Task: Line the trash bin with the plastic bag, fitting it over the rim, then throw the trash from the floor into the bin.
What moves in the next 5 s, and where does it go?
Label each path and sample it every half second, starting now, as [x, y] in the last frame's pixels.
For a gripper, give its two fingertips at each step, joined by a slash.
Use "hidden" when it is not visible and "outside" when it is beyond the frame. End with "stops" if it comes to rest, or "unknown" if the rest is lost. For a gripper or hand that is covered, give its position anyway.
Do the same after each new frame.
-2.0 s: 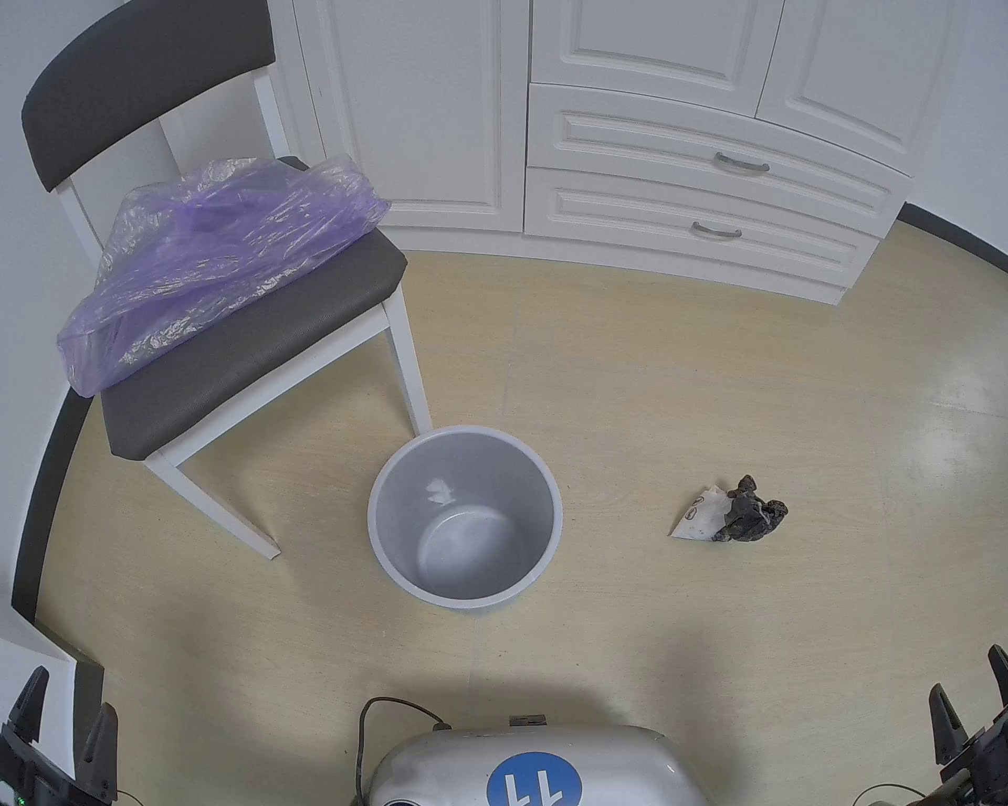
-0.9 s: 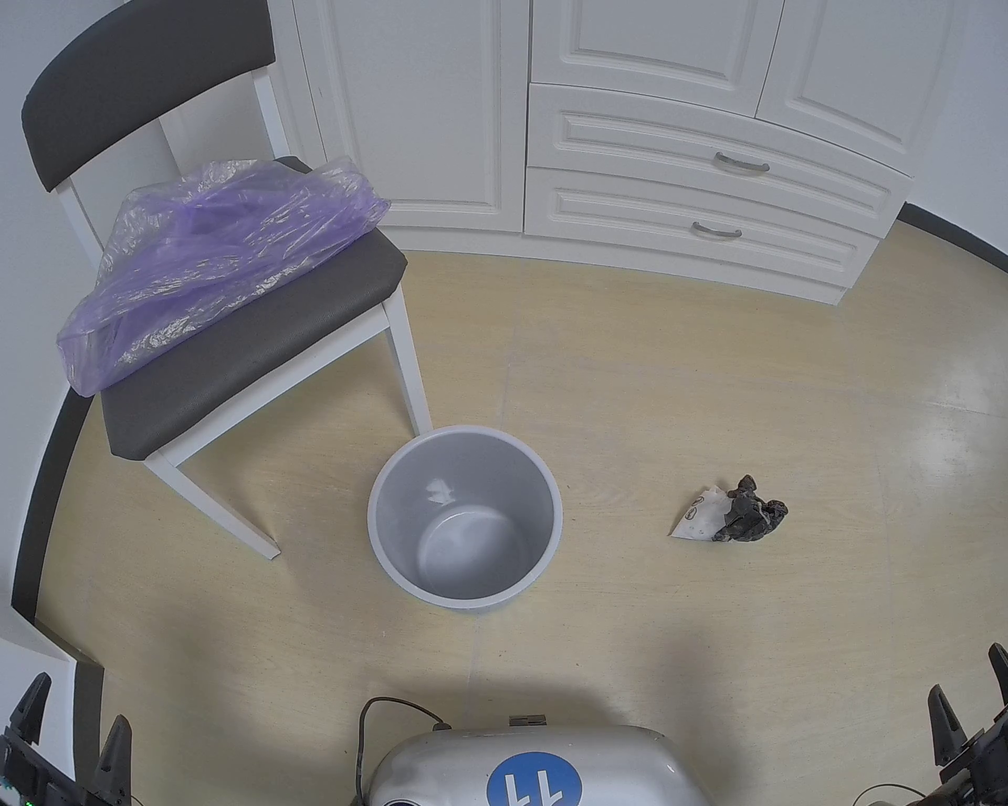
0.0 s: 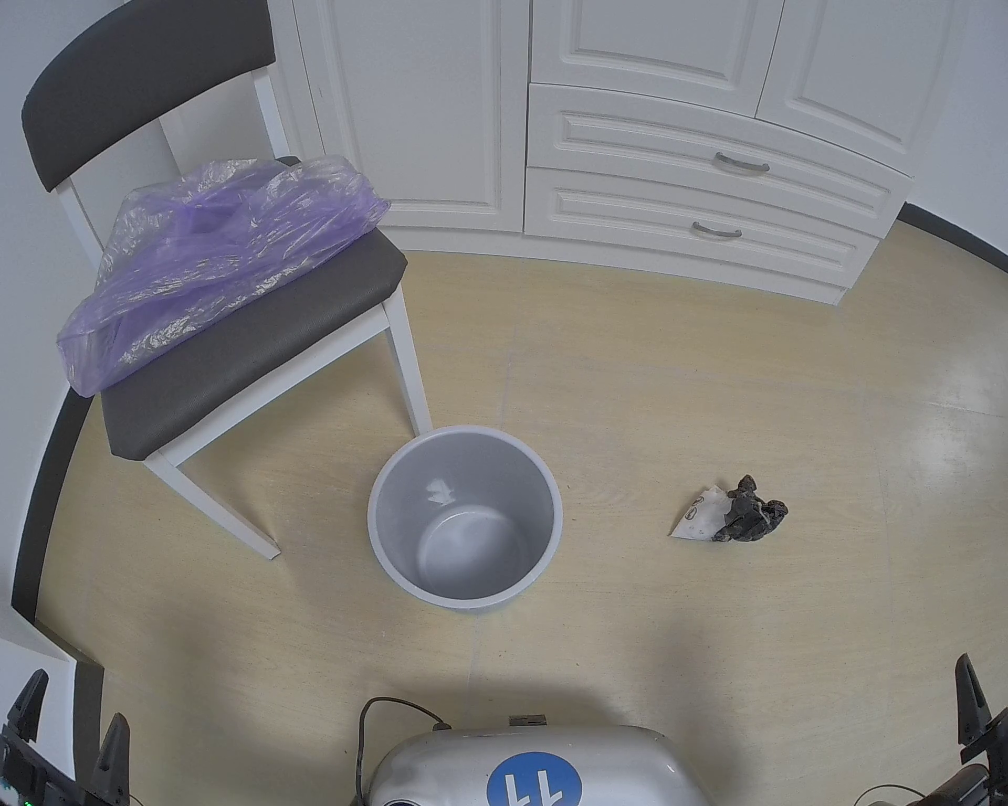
robot's left gripper: [45, 674]/[119, 714] [20, 650]/[69, 683] [0, 580]/[74, 622] [4, 449]/[80, 490] [15, 391]/[78, 422] [13, 381]/[68, 391] [18, 367]/[68, 365] [45, 364]/[92, 348] [55, 357]/[100, 338] [79, 350]/[82, 349] [106, 369]/[109, 369]
robot's right gripper: [964, 658]/outside [965, 654]/outside [998, 545]/outside [920, 384]/[970, 398] [855, 375]/[916, 392] [848, 374]/[911, 390] [844, 373]/[907, 389] [848, 370]/[910, 386] [847, 371]/[910, 387] [847, 376]/[911, 390] [810, 374]/[889, 385]

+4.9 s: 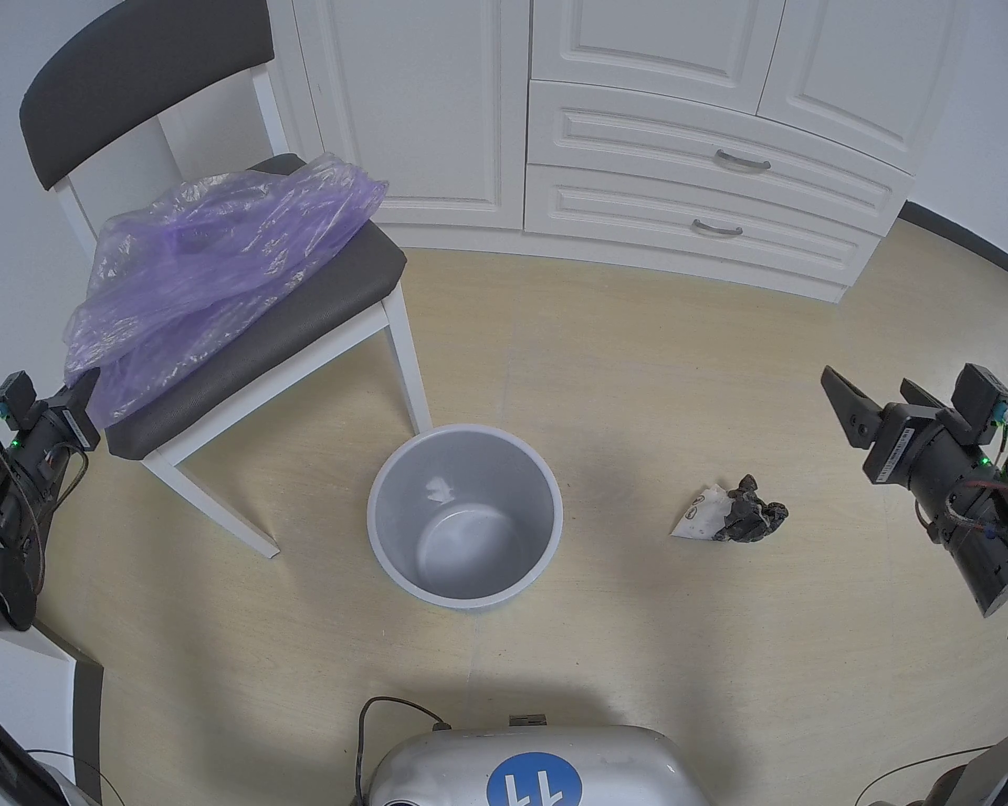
purple plastic bag: [214, 275] [225, 300] [239, 357] [245, 410] [304, 497] [378, 593] [415, 637] [398, 605] [396, 615] [396, 628] [396, 633]
robot's left gripper: [91, 369]/[94, 369] [156, 396]/[160, 397] [154, 386]/[158, 388] [183, 457]/[186, 462] [297, 586]/[300, 593] [336, 632]/[340, 639] [351, 609]/[354, 616] [338, 583]/[341, 589] [345, 623]/[348, 630] [336, 625]/[339, 633] [330, 541]/[334, 545]
robot's right gripper: [830, 373]/[904, 385] [744, 417]/[835, 411] [673, 456]/[774, 428] [623, 510]/[725, 473] [612, 530]/[713, 489] [601, 526]/[706, 484] [546, 671]/[646, 597] [522, 749]/[612, 665] [575, 550]/[668, 515] [541, 581]/[630, 551] [531, 696]/[616, 625]

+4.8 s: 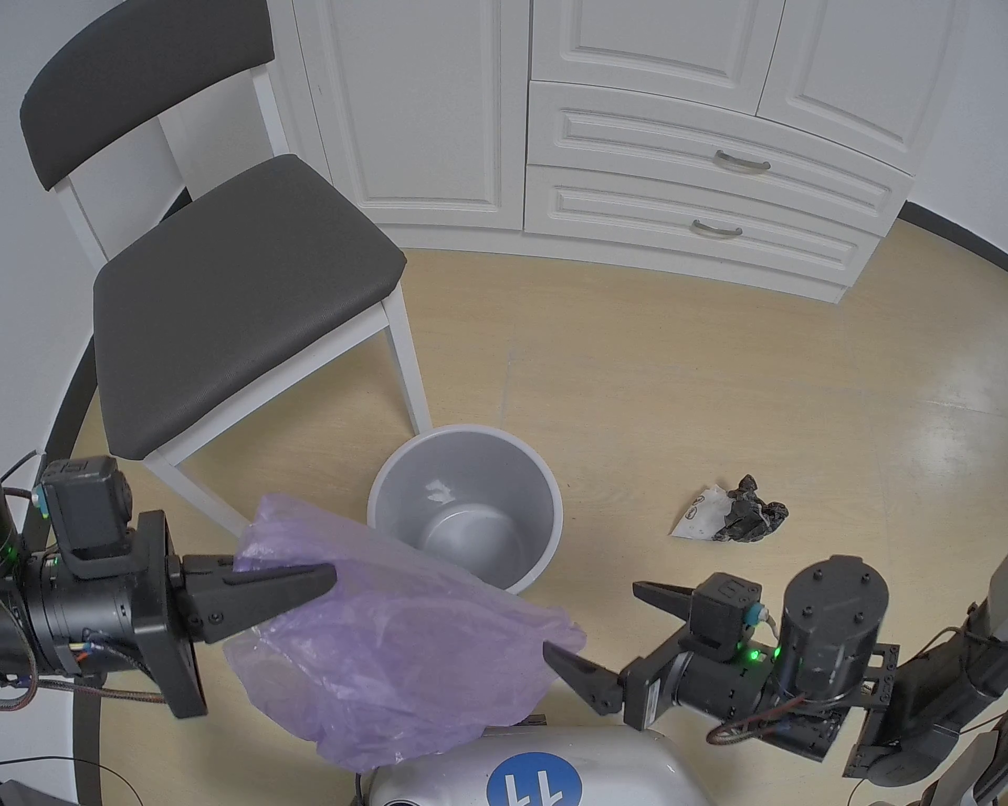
purple plastic bag: [395, 636] [398, 627] [399, 626] [379, 644] [392, 620] [425, 584] [431, 563] [425, 570] [406, 586] [402, 559] [406, 548]
robot's left gripper: [326, 565]/[330, 570] [330, 547]/[333, 552] [331, 592]/[334, 598] [341, 582]/[345, 588] [409, 495]/[413, 499] [411, 449]/[418, 451] [402, 446]/[409, 446] [400, 476]/[408, 478] [419, 473]/[426, 475] [450, 444]/[456, 445] [368, 441]/[373, 442]
robot's right gripper: [549, 648]/[635, 591] [537, 651]/[624, 591] [561, 555]/[646, 526] [498, 687]/[584, 634] [483, 710]/[568, 651] [480, 707]/[565, 650] [514, 655]/[604, 597] [608, 510]/[694, 493] [503, 646]/[593, 610] [457, 710]/[546, 664] [489, 672]/[576, 635]

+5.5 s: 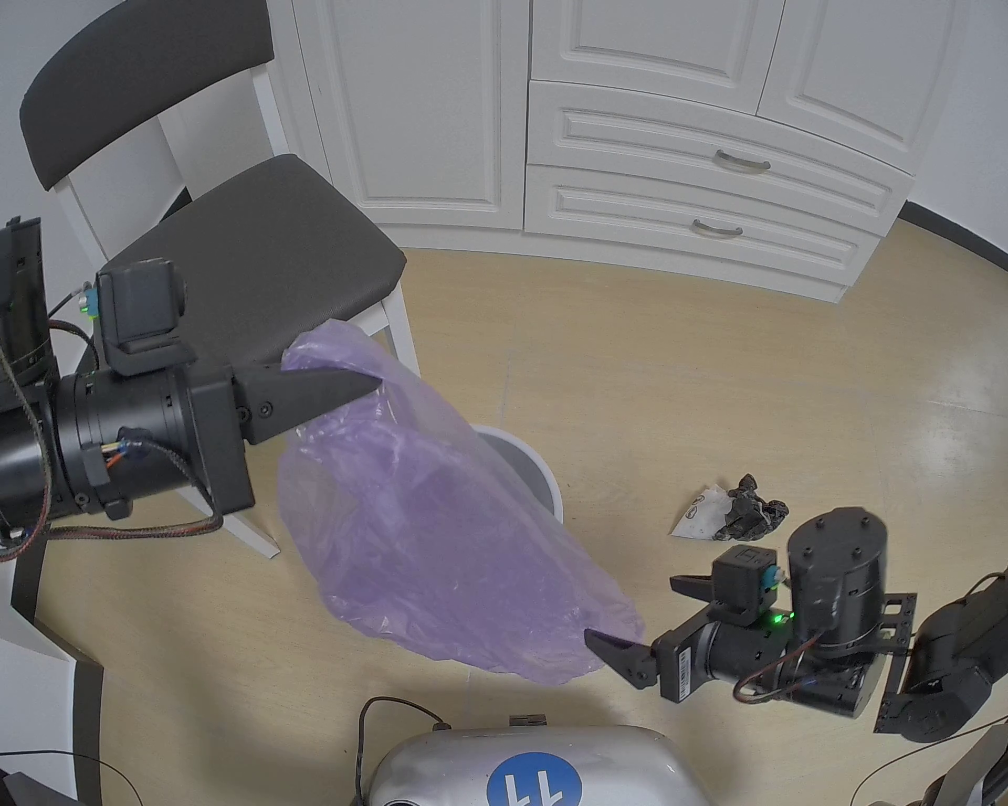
purple plastic bag: [435, 518] [419, 507] [386, 493] [360, 484] [333, 462] [299, 423] [295, 423] [290, 422] [301, 446] [384, 475] [473, 494]
robot's left gripper: [371, 371]/[375, 372] [376, 372]/[380, 374] [355, 349]/[359, 350] [325, 327]/[329, 329] [292, 302]/[295, 303] [242, 195]/[244, 193] [227, 214]/[228, 211] [195, 199]/[195, 197] [191, 267]/[191, 266] [255, 412]/[257, 413] [313, 504]/[317, 506]
robot's right gripper: [590, 635]/[672, 584] [642, 579]/[717, 538] [559, 605]/[635, 574] [523, 640]/[599, 610] [481, 602]/[559, 587] [463, 606]/[530, 602] [455, 617]/[518, 620] [446, 614]/[510, 618] [484, 597]/[487, 597] [573, 504]/[576, 503] [653, 410]/[657, 409]

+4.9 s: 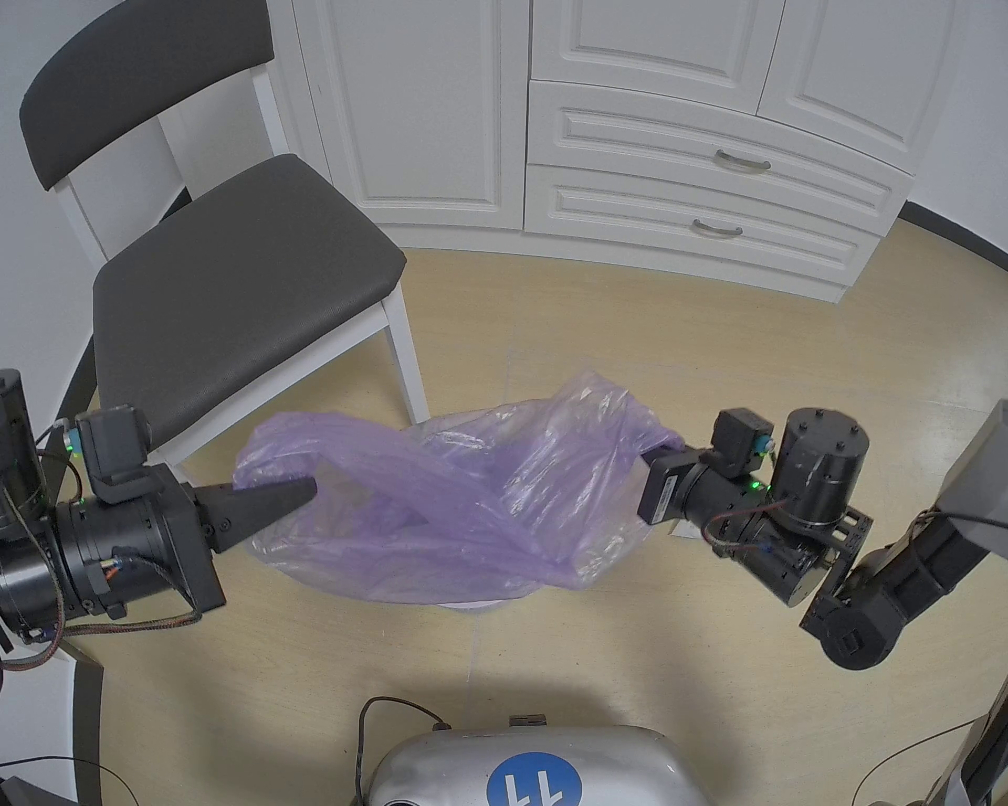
purple plastic bag: [465, 497] [506, 479] [508, 471] [506, 481] [492, 511] [473, 525] [465, 521] [458, 522] [455, 529] stops
robot's left gripper: [307, 482]/[310, 483] [307, 553]/[310, 557] [274, 517]/[278, 520] [264, 505]/[268, 507] [257, 498]/[261, 500] [270, 502]/[274, 504] [292, 454]/[296, 454] [299, 471]/[303, 471] [302, 470]/[306, 470] [307, 464]/[311, 465] [307, 462]/[311, 463]
robot's right gripper: [634, 435]/[638, 435] [711, 370]/[716, 370] [730, 408]/[734, 407] [759, 477]/[763, 475] [742, 472]/[746, 470] [687, 516]/[691, 514] [646, 525]/[650, 523] [602, 571]/[672, 538] [578, 604]/[648, 556] [558, 639]/[628, 585] [571, 595]/[645, 544]

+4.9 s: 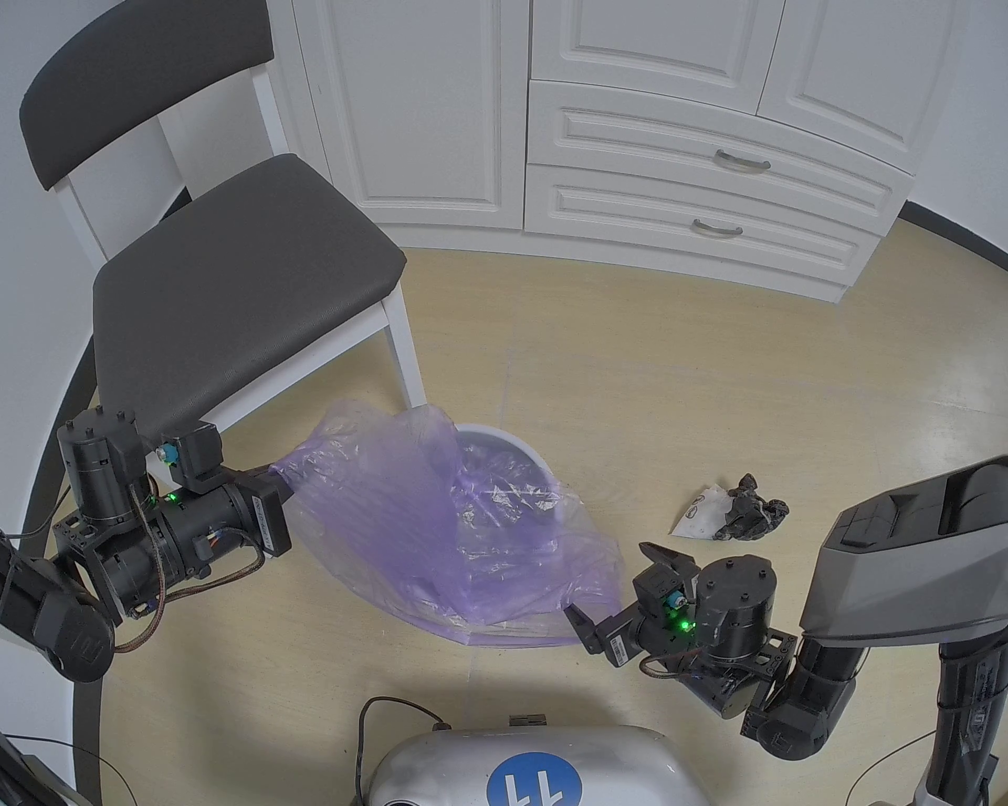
purple plastic bag: [450, 529] [452, 531] [471, 507] [487, 480] [485, 501] [479, 513] [466, 524] [458, 533] [472, 540] [487, 546] [487, 532]
robot's left gripper: [307, 462]/[311, 463] [306, 461]/[310, 462] [305, 452]/[309, 453] [288, 459]/[292, 460] [258, 486]/[262, 487] [283, 471]/[287, 473] [342, 476]/[346, 478] [380, 498]/[384, 500] [409, 503]/[414, 504] [407, 492]/[411, 491] [381, 462]/[384, 461]
robot's right gripper: [567, 601]/[641, 549] [611, 561]/[619, 556] [672, 503]/[676, 501] [709, 472]/[712, 470] [714, 467]/[718, 465] [678, 472]/[683, 469] [586, 444]/[591, 443] [552, 484]/[557, 482] [574, 489]/[579, 487] [592, 479]/[596, 478] [602, 427]/[606, 428]

